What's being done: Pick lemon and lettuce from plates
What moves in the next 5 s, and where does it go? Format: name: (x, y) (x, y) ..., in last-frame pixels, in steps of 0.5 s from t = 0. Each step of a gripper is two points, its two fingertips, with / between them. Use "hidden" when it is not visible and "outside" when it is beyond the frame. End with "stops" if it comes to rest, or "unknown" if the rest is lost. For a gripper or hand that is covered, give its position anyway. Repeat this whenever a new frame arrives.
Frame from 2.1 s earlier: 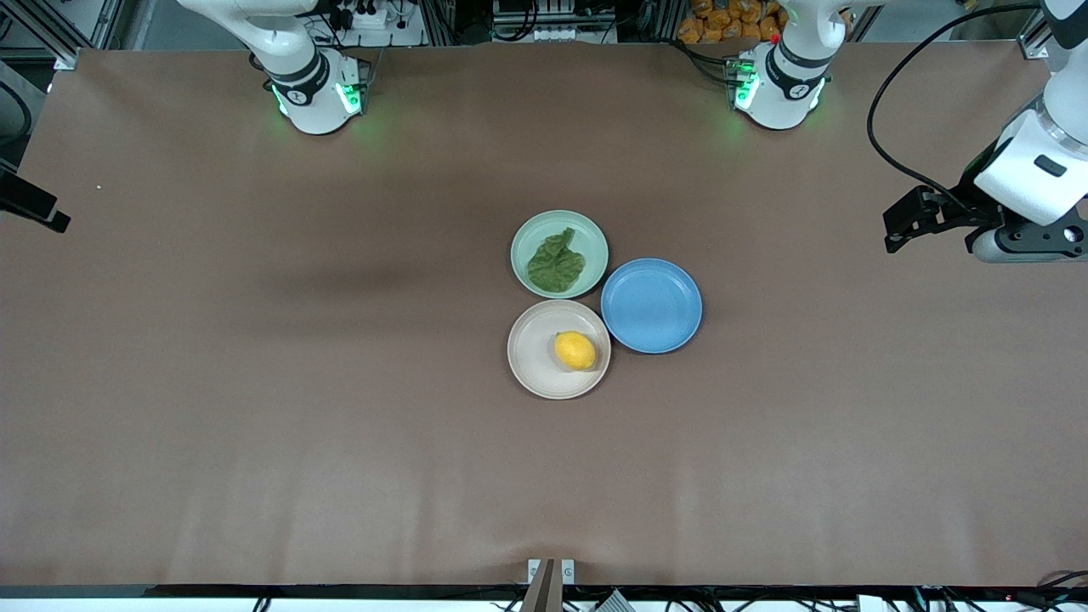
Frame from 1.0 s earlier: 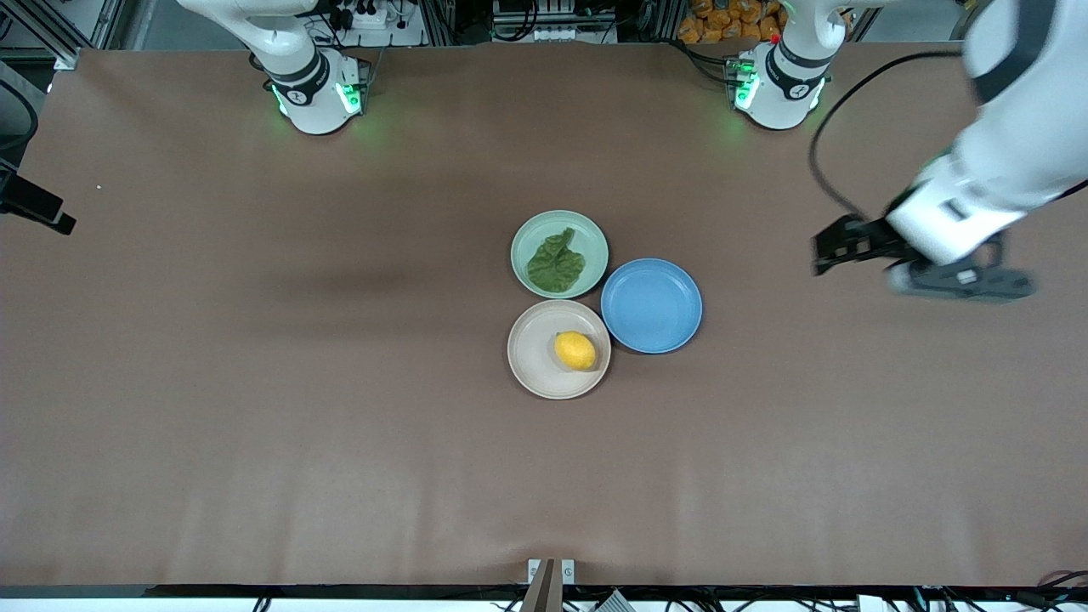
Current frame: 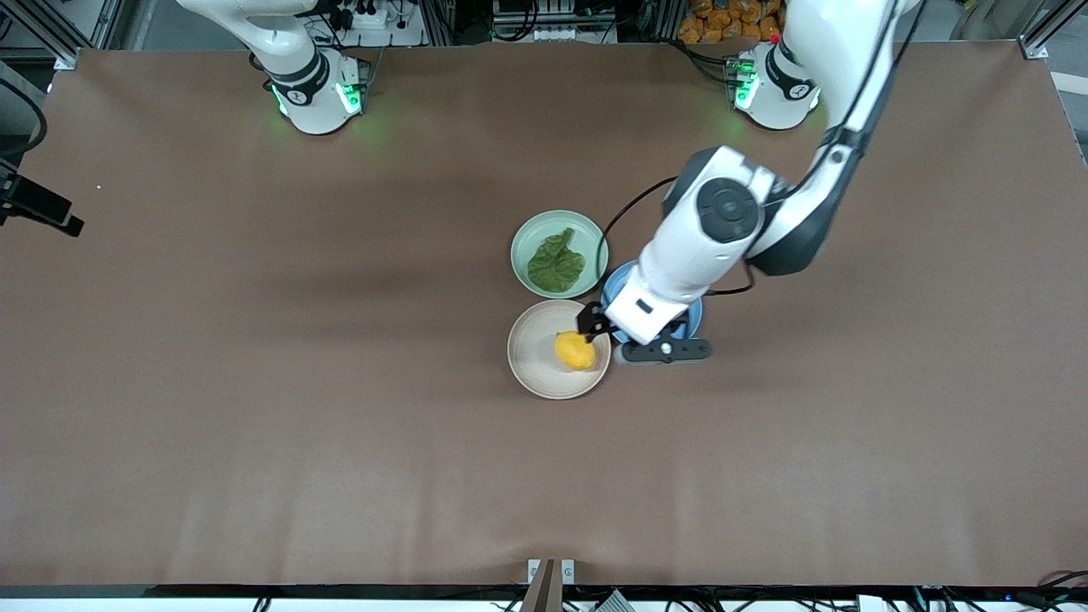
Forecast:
yellow lemon: (576, 350) (576, 350) (576, 350) (576, 350) (576, 350) (579, 353) (588, 365) (674, 375) (766, 384) (831, 389) (837, 382)
robot's left gripper: (589, 337)/(641, 336) (560, 350)/(605, 338) (564, 352)/(604, 334) (557, 360)/(595, 340) (553, 360)/(589, 341) (558, 361)/(584, 347) (570, 371)/(597, 356) (659, 394)/(691, 382) (776, 400)/(811, 395) (816, 390)/(851, 391) (824, 381)/(857, 383)
robot's right gripper: (9, 219)/(78, 229) (84, 243)/(149, 255) (153, 274)/(215, 285) (243, 289)/(298, 303) (332, 274)/(382, 294) (409, 270)/(453, 293) (464, 267)/(504, 289) (502, 257)/(540, 278) (525, 255)/(562, 275) (534, 252)/(571, 272) (537, 252)/(573, 271)

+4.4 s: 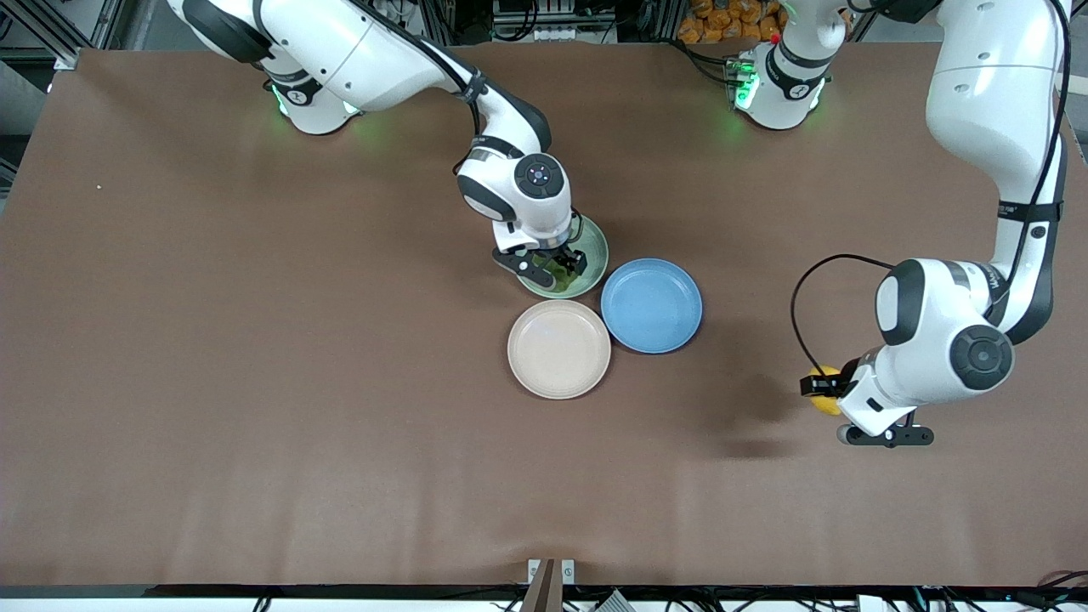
yellow lemon: (830, 391) (835, 384) (841, 377) stops
green lettuce leaf: (554, 262) (554, 262) (554, 262) (550, 262) (540, 263) (503, 272) (426, 290) (332, 301) (263, 301) (256, 301) (284, 315)
robot's left gripper: (808, 392)/(842, 392) (823, 384)/(856, 386) (830, 376)/(862, 377) (825, 374)/(865, 376) (842, 386)/(891, 388) (879, 398)/(937, 401) (910, 392)/(970, 392) (936, 340)/(1003, 341) (952, 298)/(1022, 298) (951, 267)/(1022, 268) (929, 247)/(1001, 249)
robot's right gripper: (531, 252)/(568, 272) (537, 252)/(573, 271) (545, 255)/(570, 269) (556, 263)/(558, 264) (548, 272)/(550, 273) (512, 264)/(513, 265) (438, 284)/(440, 285) (332, 293)/(334, 293) (256, 290)/(258, 291) (256, 292)/(258, 292) (247, 295)/(269, 298)

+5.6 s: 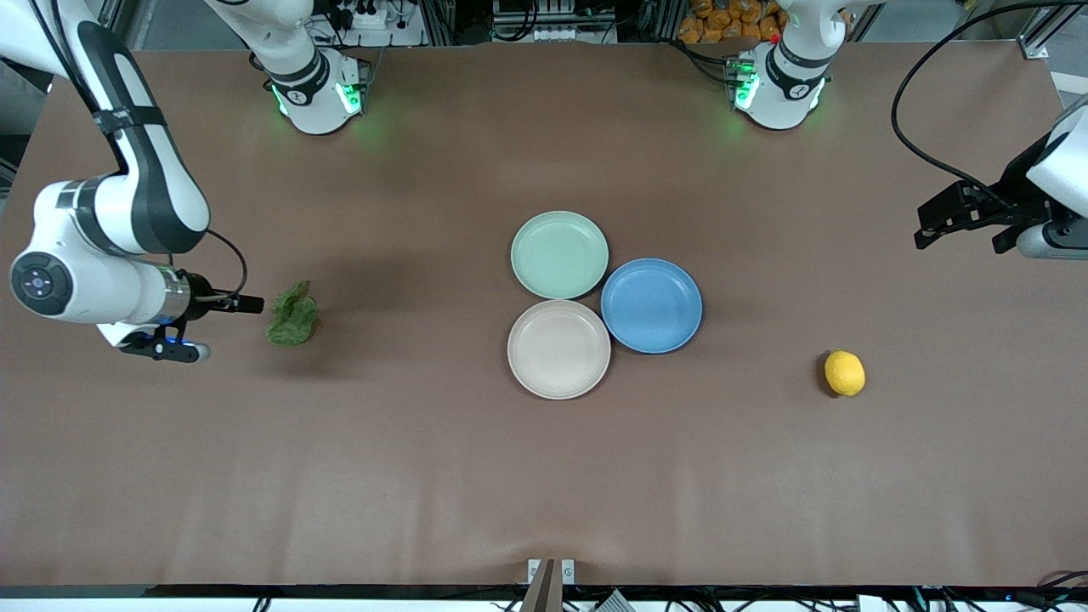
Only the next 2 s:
robot's right gripper: (212, 297)/(258, 304) (176, 293)/(228, 303) (124, 275)/(187, 287) (88, 233)/(156, 243) (27, 194)/(100, 202)

